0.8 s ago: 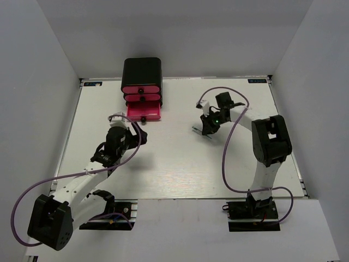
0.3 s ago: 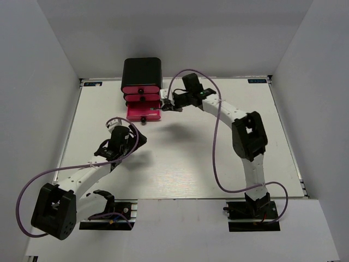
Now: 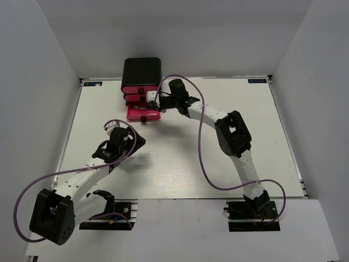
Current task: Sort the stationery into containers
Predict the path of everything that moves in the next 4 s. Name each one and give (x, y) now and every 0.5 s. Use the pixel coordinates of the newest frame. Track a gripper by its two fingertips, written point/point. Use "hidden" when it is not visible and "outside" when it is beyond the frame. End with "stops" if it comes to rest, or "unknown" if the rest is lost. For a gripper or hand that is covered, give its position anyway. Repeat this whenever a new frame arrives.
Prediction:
pink drawer with black knob: (143, 111) (143, 111) (143, 111) (143, 111) (143, 109) (143, 106) (143, 102) stops
robot's left gripper: (131, 150)/(144, 140) (130, 151)/(143, 141) (136, 145)/(147, 136) (142, 129)/(148, 126) (140, 121)/(148, 116) (139, 118)/(146, 112) (144, 112)/(149, 106) (147, 111)/(151, 105) (142, 129)/(150, 120)
robot's right gripper: (146, 108)/(146, 107) (141, 108)/(141, 103) (151, 110)/(151, 110) (186, 113)/(187, 109) (201, 116)/(204, 112) (204, 116)/(207, 111) (207, 116)/(210, 112) (209, 118)/(212, 113) (206, 127)/(214, 114)

